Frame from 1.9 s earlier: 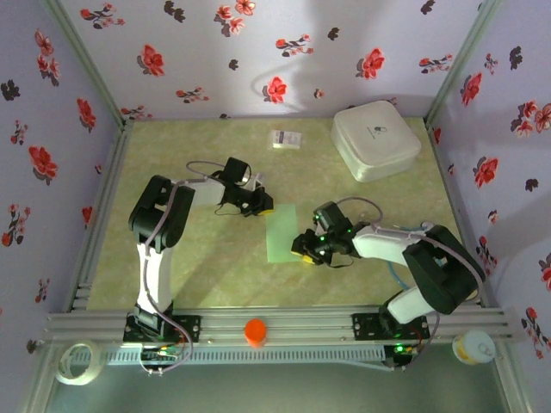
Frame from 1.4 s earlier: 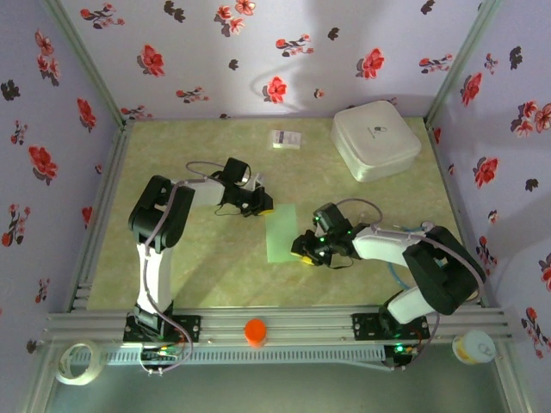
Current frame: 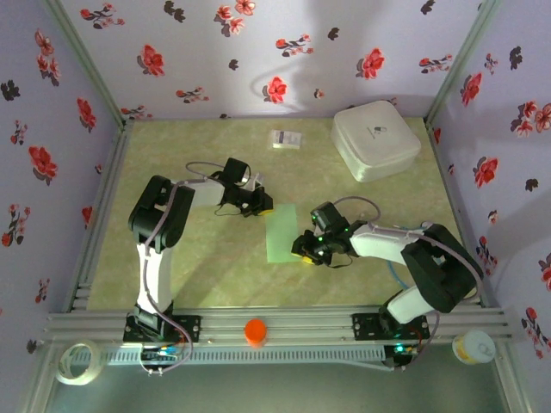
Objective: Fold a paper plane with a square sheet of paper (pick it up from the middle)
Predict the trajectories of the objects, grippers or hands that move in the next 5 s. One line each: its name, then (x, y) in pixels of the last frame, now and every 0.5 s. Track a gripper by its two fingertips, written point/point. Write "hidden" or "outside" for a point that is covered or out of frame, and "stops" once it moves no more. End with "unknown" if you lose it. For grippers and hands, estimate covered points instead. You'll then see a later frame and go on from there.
robot's left gripper: (274, 211)/(275, 210) (274, 211)/(275, 210) (274, 211)/(275, 210) (273, 210)/(278, 208) (263, 204)/(271, 201) (276, 238)/(285, 244) (288, 249)/(296, 264) (289, 244)/(295, 257) (292, 250)/(292, 250) (293, 243)/(293, 243) (294, 239)/(294, 239)
robot's right gripper: (293, 253)/(301, 258) (291, 252)/(298, 256) (284, 244)/(292, 249) (285, 231)/(288, 234) (287, 233)/(288, 235) (288, 233)/(291, 235) (287, 232)/(290, 234) (287, 230)/(290, 233) (287, 229)/(291, 233) (309, 221)/(316, 227) (302, 245)/(303, 246)

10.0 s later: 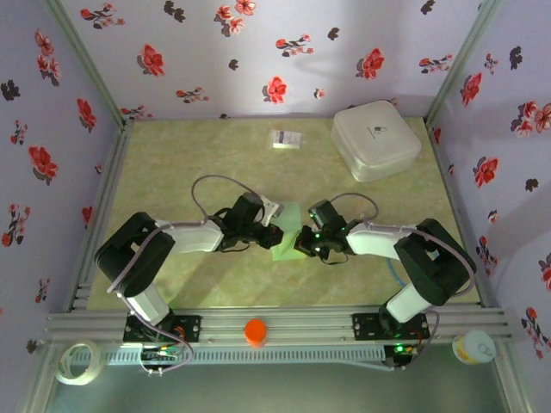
robot's right gripper: (297, 248)/(298, 248) (299, 248)/(300, 248) (299, 248)/(300, 248) (299, 247)/(301, 248) (296, 246)/(298, 247) (297, 249)/(298, 249) (297, 248)/(298, 249) (297, 249)/(298, 249) (297, 249)/(298, 249) (292, 236)/(292, 236) (283, 235)/(284, 235)

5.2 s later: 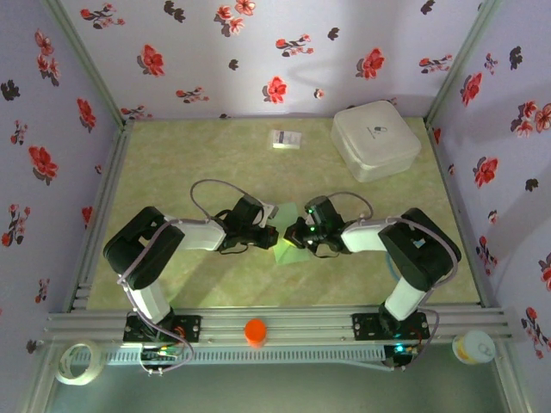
robot's left gripper: (277, 238)/(278, 238) (278, 238)/(278, 238) (278, 238)/(278, 238) (278, 238)/(278, 238) (278, 238)/(279, 238) (279, 238)/(279, 238) (274, 237)/(280, 238) (287, 234)/(288, 234) (295, 244)/(295, 244) (291, 251)/(291, 250) (286, 256)/(286, 256)
robot's right gripper: (284, 237)/(285, 238) (288, 237)/(289, 237) (295, 233)/(295, 234) (295, 227)/(296, 227) (304, 227)/(304, 227) (292, 234)/(292, 234) stops

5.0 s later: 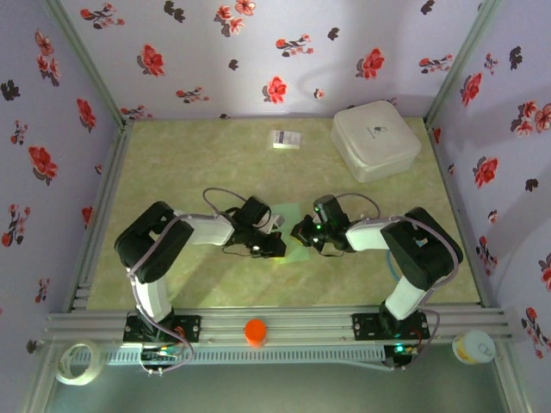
robot's left gripper: (286, 256)/(286, 256) (281, 264)/(281, 264) (287, 245)/(288, 245) (285, 250)/(285, 250) (285, 249)/(286, 249) (286, 249)/(286, 249) (286, 249)/(286, 249) (286, 249)/(286, 249) (293, 240)/(293, 240) (290, 251)/(290, 251) (282, 259)/(283, 259)
robot's right gripper: (293, 235)/(293, 235) (293, 235)/(293, 235) (293, 235)/(293, 235) (293, 233)/(294, 233) (290, 238)/(290, 239) (296, 233)/(297, 233) (308, 224)/(309, 225) (296, 234)/(297, 235) stops

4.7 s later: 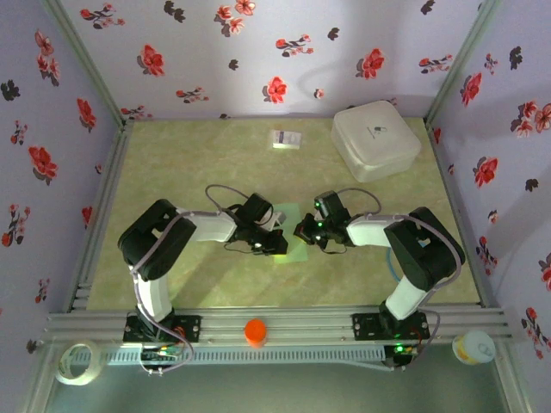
light green folded paper: (288, 233) (288, 233) (288, 233) (288, 233) (287, 233) (286, 232) (287, 231) (286, 231) (286, 231) (288, 230) (301, 223)
robot's left gripper: (287, 254)/(288, 254) (280, 258)/(281, 258) (285, 236)/(286, 236) (281, 241)/(282, 241) (281, 243)/(281, 243) (281, 243)/(281, 243) (281, 243)/(281, 243) (281, 243)/(281, 243) (281, 243)/(281, 243) (280, 233)/(282, 233) (263, 217)/(267, 217)
robot's right gripper: (296, 234)/(297, 235) (296, 234)/(296, 234) (298, 228)/(299, 229) (302, 243)/(307, 247) (300, 248)/(308, 253) (294, 242)/(302, 248) (295, 230)/(302, 236) (297, 229)/(301, 232) (296, 230)/(298, 231) (298, 226)/(298, 226) (311, 221)/(311, 221)

